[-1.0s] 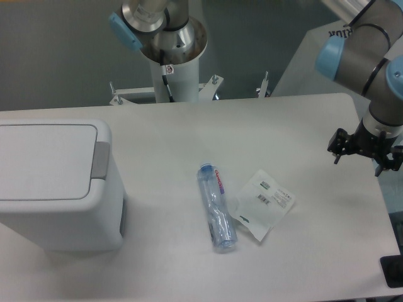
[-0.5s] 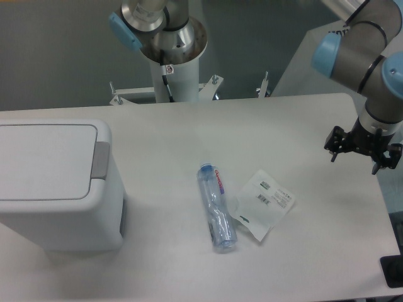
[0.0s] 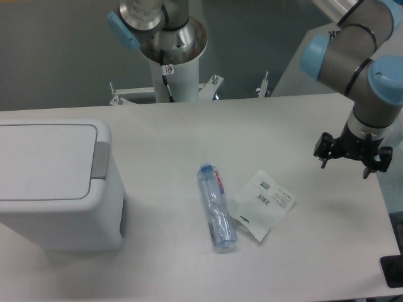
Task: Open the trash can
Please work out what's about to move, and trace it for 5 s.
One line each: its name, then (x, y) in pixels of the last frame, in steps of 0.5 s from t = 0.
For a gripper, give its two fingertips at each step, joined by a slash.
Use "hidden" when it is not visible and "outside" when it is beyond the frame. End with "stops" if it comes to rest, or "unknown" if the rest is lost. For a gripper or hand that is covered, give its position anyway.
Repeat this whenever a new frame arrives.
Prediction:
gripper: (366, 174)/(326, 166) (351, 180)/(310, 171) (327, 178)/(285, 171) (279, 181)/(234, 175) (248, 186)/(201, 179) (217, 188)/(171, 181) (178, 174)/(131, 162) (154, 172)/(107, 160) (156, 173)/(109, 162) (149, 171)/(103, 159) (140, 173)/(94, 161)

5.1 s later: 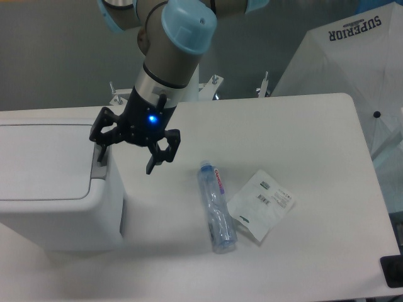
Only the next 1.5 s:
gripper: (144, 175)/(98, 164) (148, 179)/(103, 168) (151, 177)/(103, 167) (235, 178)/(187, 171)

